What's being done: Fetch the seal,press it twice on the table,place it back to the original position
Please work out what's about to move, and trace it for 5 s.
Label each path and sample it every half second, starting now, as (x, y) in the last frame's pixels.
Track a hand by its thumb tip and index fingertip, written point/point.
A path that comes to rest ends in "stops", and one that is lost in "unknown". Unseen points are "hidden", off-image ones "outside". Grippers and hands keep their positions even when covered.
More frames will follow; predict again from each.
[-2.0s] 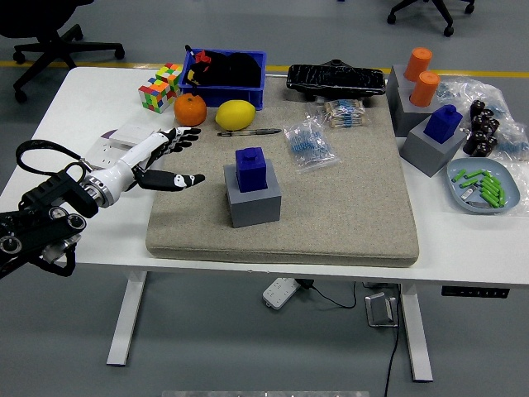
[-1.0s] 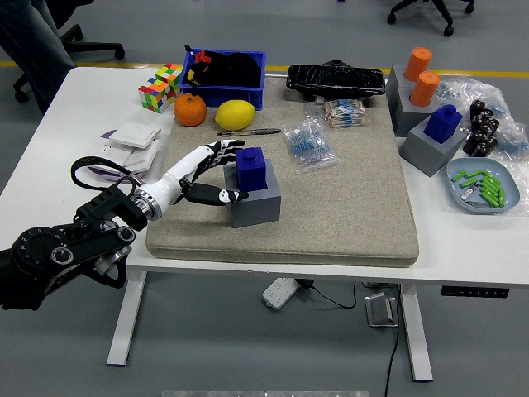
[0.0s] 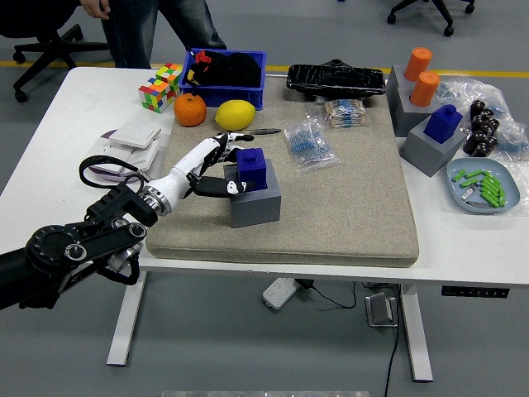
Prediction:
blue square seal block: (251, 170) (251, 170) (249, 165) (223, 148) (189, 157) (178, 179) (180, 184) (183, 185) (188, 176) (210, 145) (244, 156)
white and black robot hand: (255, 184)/(253, 138) (254, 182)/(255, 141) (253, 174)/(252, 138) (228, 156)/(224, 122) (193, 163)/(185, 133) (183, 184)/(173, 156) (186, 190)/(175, 163) (188, 191)/(178, 164) (195, 183)/(183, 155) (216, 153)/(205, 120) (249, 164)/(242, 131)

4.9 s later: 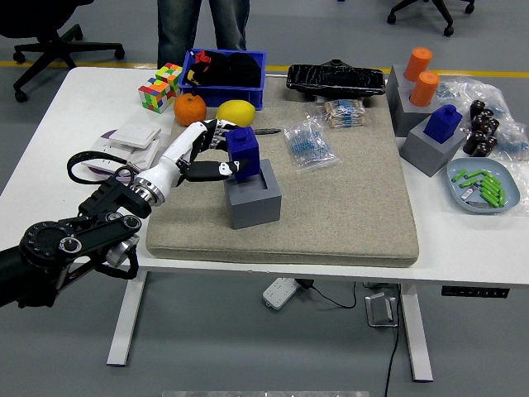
blue square seal block: (243, 154) (247, 165) (250, 167) (251, 168) stops
white and black robot hand: (248, 162)/(241, 128) (252, 172)/(246, 140) (255, 175)/(249, 142) (257, 176)/(250, 144) (256, 178)/(249, 145) (255, 180)/(249, 146) (257, 182)/(249, 140) (252, 170)/(237, 125) (201, 152)/(175, 110) (123, 147)/(95, 109) (87, 152)/(60, 115)

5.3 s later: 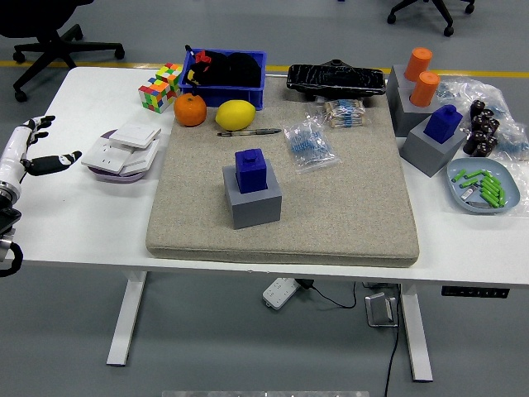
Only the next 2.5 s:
white and black robot hand: (81, 154)/(55, 117) (85, 145)/(58, 109) (89, 140)/(63, 104) (90, 136)/(65, 101) stops

